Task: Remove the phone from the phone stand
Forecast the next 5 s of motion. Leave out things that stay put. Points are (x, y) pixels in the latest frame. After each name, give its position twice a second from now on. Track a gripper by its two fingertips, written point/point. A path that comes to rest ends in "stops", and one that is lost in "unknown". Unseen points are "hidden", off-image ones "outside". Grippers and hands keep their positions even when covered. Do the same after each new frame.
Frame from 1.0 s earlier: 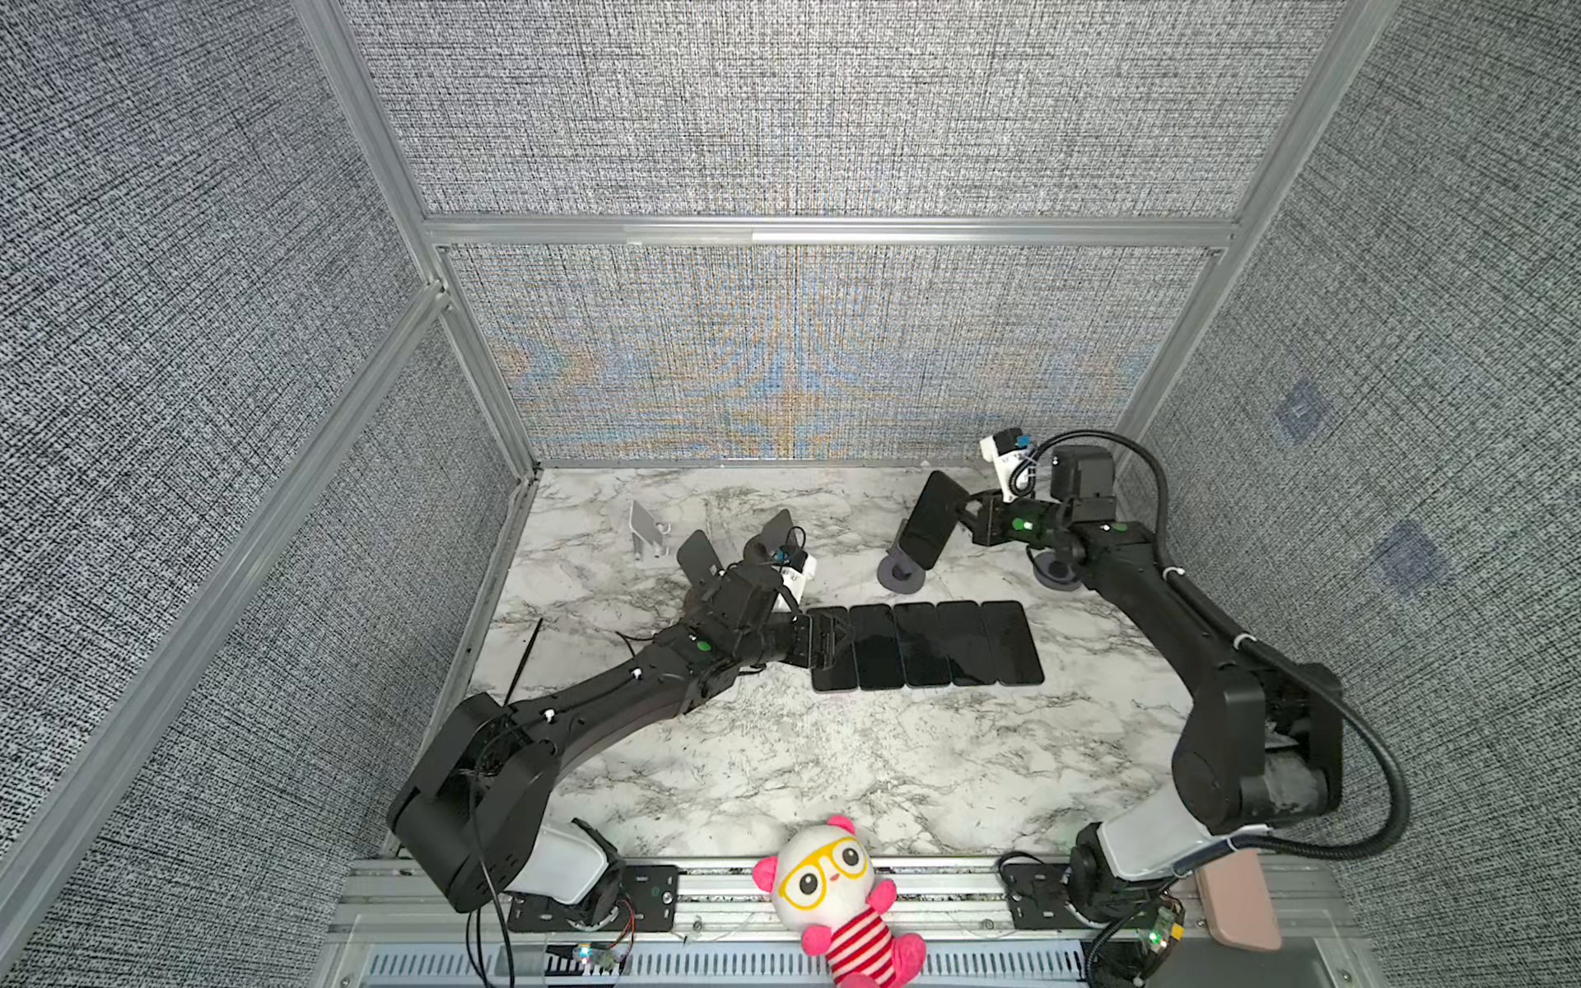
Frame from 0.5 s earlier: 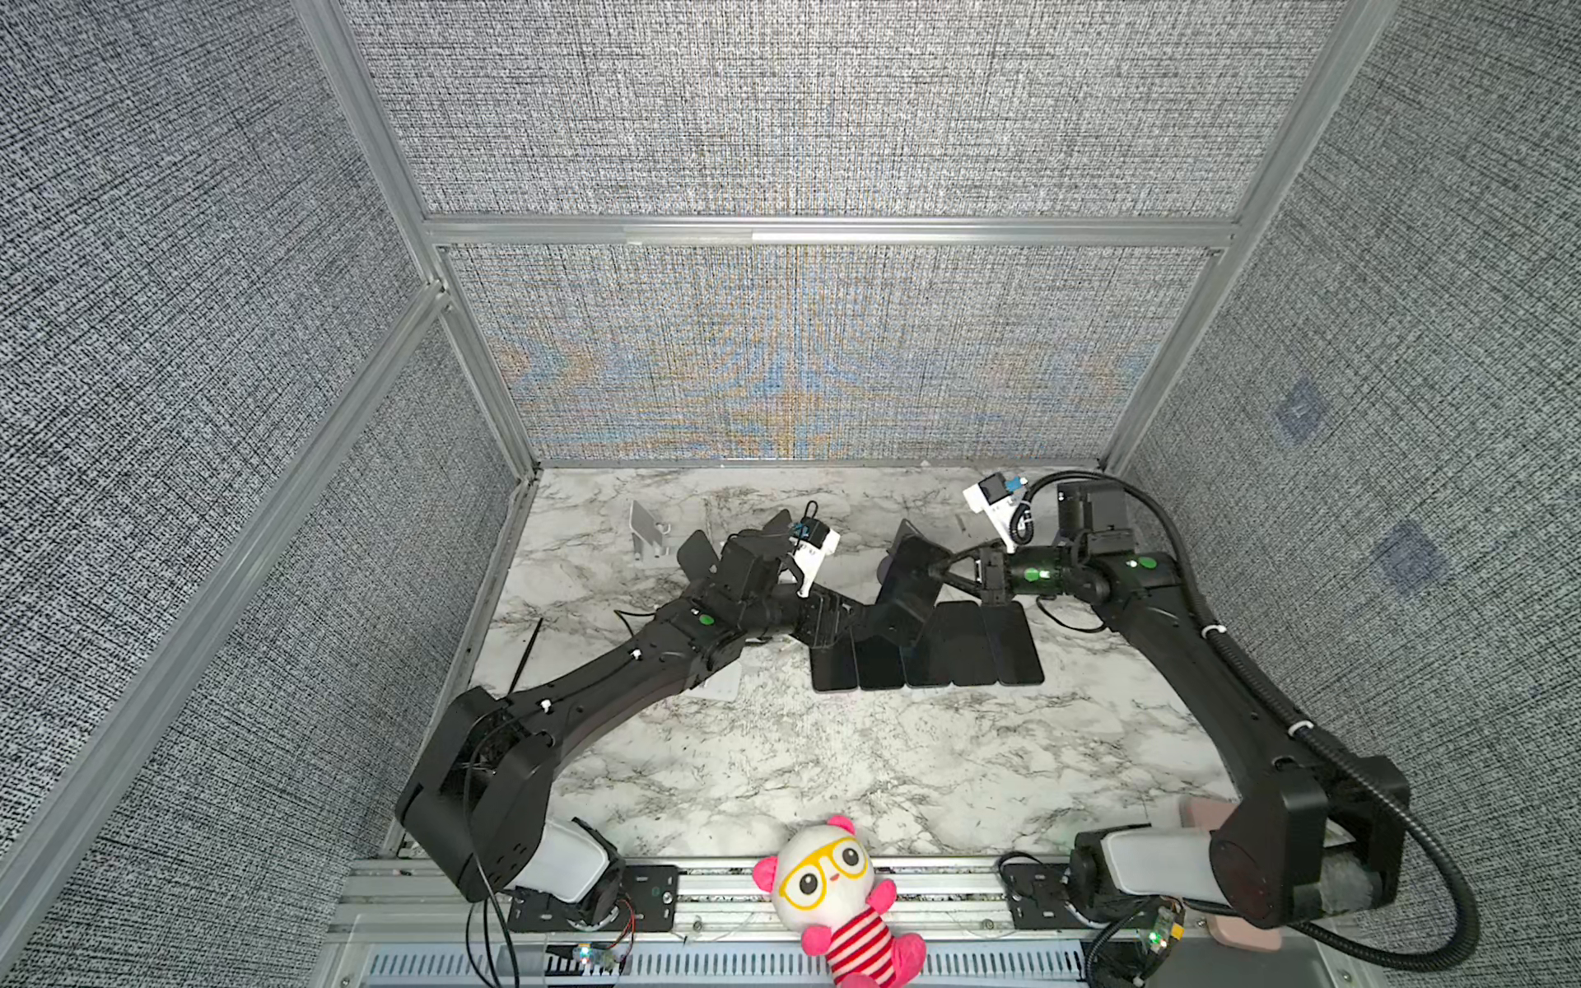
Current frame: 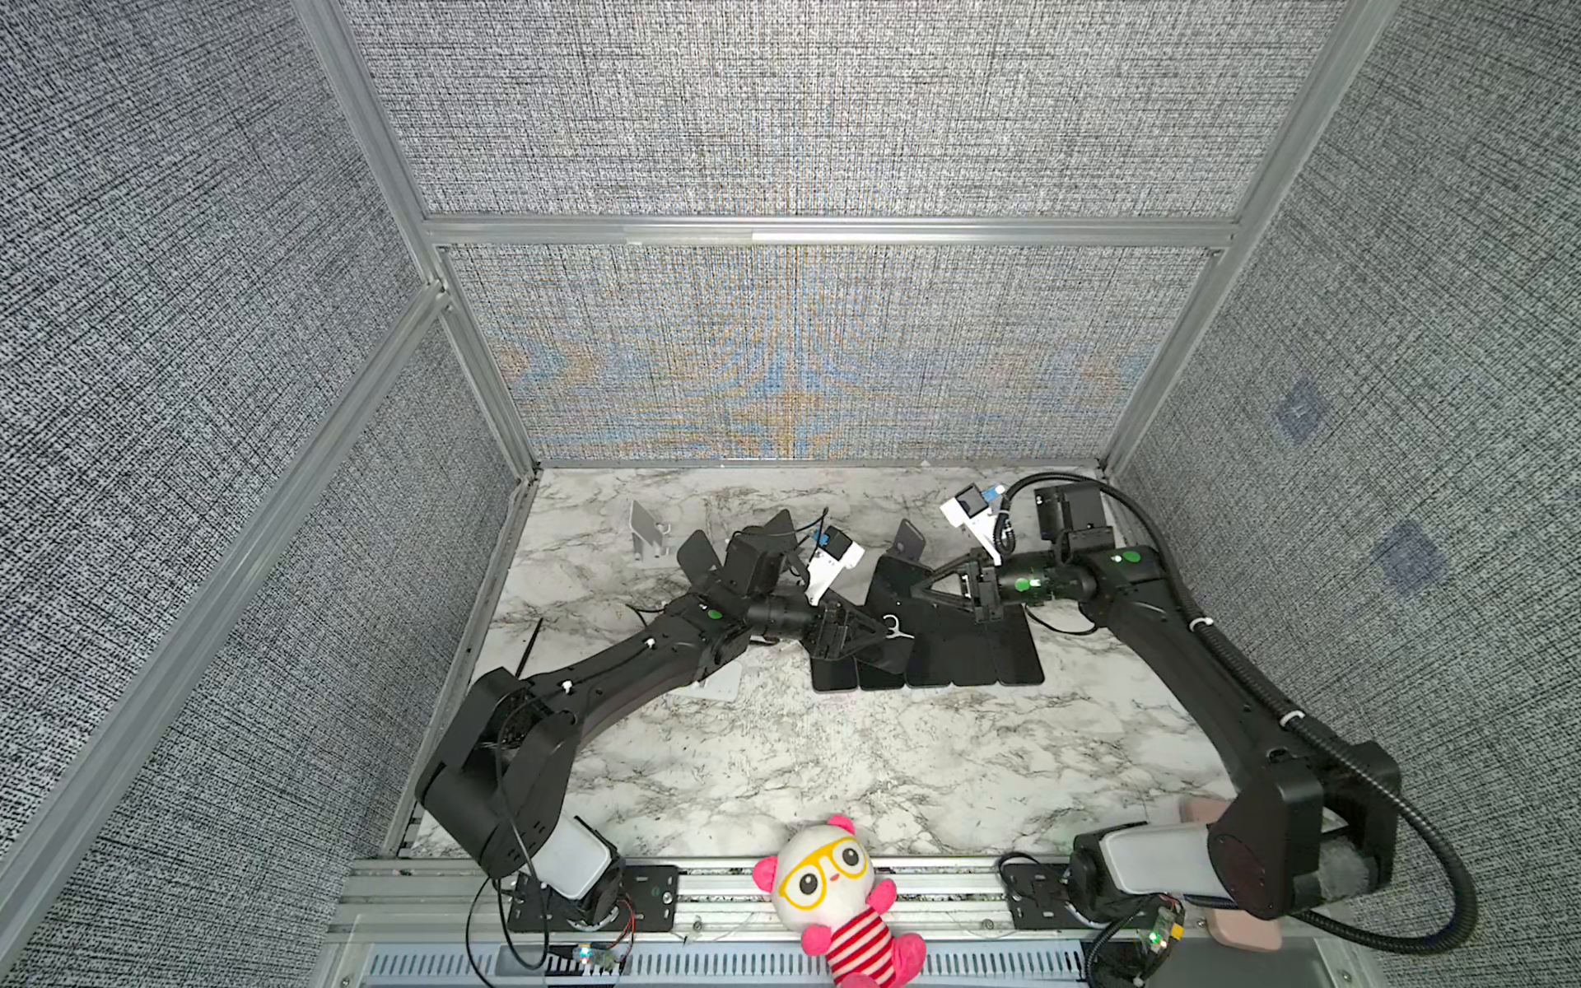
black smartphone: (889, 610) (887, 615) (877, 608) (823, 618) (786, 635) stops
robot's left gripper: (867, 617)/(884, 631) (883, 621)/(883, 622) (872, 610)/(873, 612) (817, 613)/(820, 614) (781, 638)/(785, 638) (778, 646)/(782, 645) (782, 643)/(786, 642) (783, 642)/(786, 641) (790, 636)/(793, 635) (770, 655)/(790, 649) (765, 656)/(789, 650)
robot's right gripper: (911, 590)/(911, 590) (904, 592)/(905, 591) (916, 581)/(932, 575) (1034, 600)/(1037, 601) (1053, 631)/(1055, 632) (1039, 635)/(1054, 644) (1022, 633)/(1052, 649) (1012, 631)/(1044, 650) stops

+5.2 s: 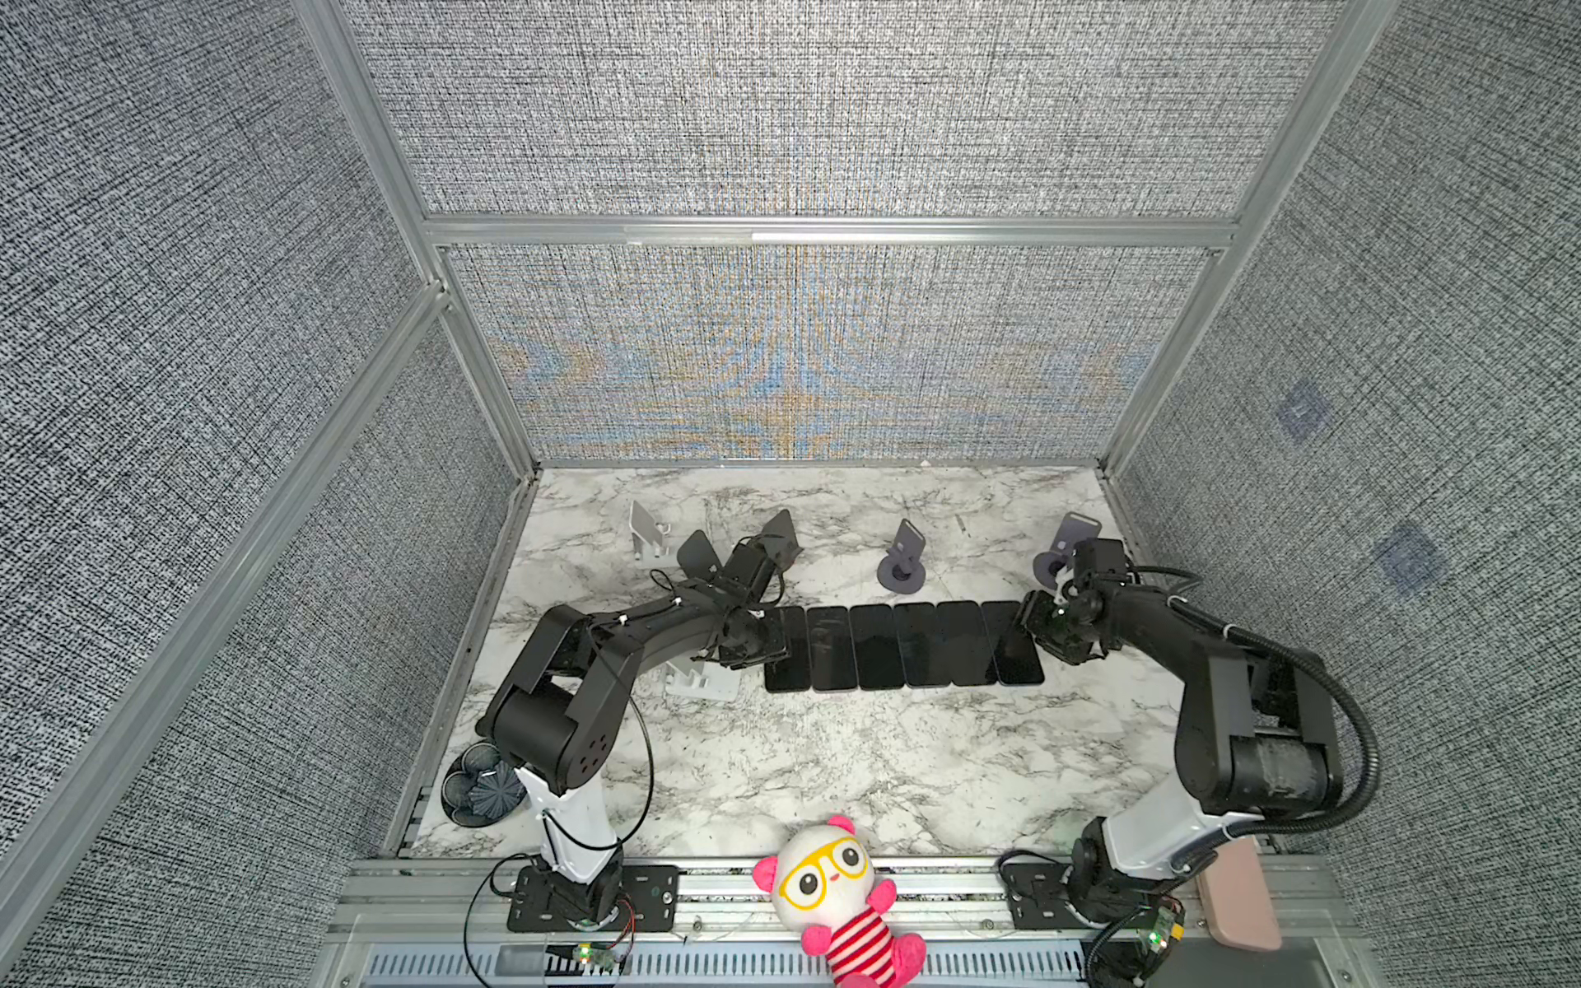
robot's left gripper: (762, 657)/(790, 650) (760, 611)/(796, 607) (636, 586)/(703, 584) (548, 624)/(614, 610) (552, 602)/(615, 590) stops
robot's right gripper: (1009, 624)/(1041, 644) (1019, 587)/(1058, 608) (986, 595)/(1046, 602) (992, 607)/(1054, 608) (996, 597)/(1059, 597) stops

